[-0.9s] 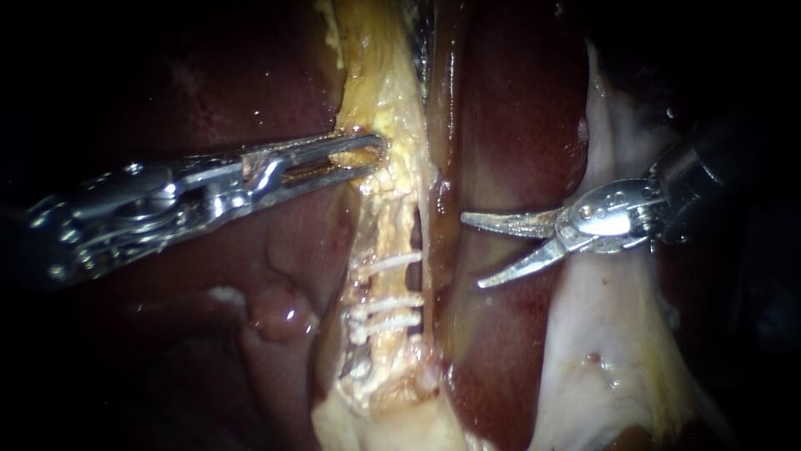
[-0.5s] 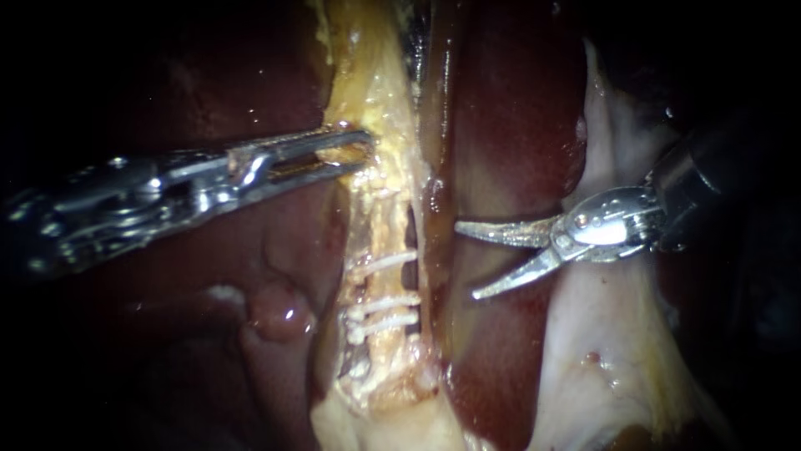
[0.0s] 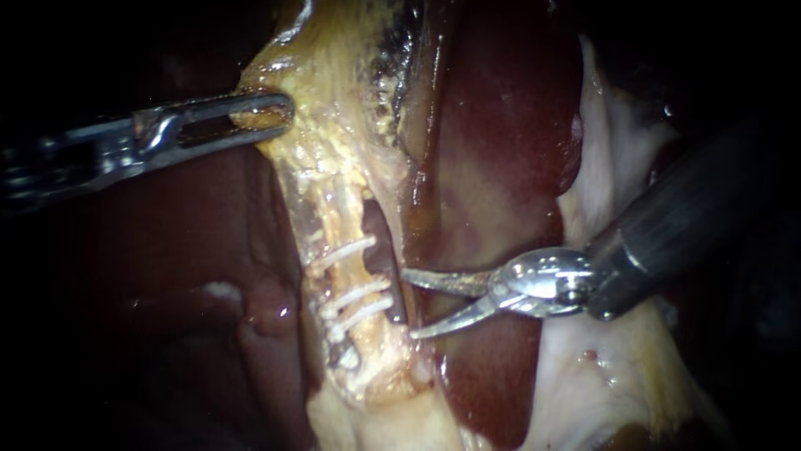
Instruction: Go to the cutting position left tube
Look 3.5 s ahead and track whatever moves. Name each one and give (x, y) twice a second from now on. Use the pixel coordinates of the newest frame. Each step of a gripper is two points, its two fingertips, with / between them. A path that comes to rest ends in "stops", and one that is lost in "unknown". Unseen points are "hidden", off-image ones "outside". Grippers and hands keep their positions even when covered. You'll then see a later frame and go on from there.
left gripper: (290, 100)/(288, 127) (294, 106)/(292, 133) (298, 111)/(295, 140) (301, 113)/(297, 143) (303, 112)/(299, 144) (308, 111)/(304, 143) stops
right gripper: (402, 273)/(412, 335) (385, 264)/(394, 320) (369, 256)/(376, 306) (351, 261)/(348, 308) (339, 274)/(336, 319) (329, 287)/(322, 333) (316, 290)/(306, 329) (309, 292)/(298, 323)

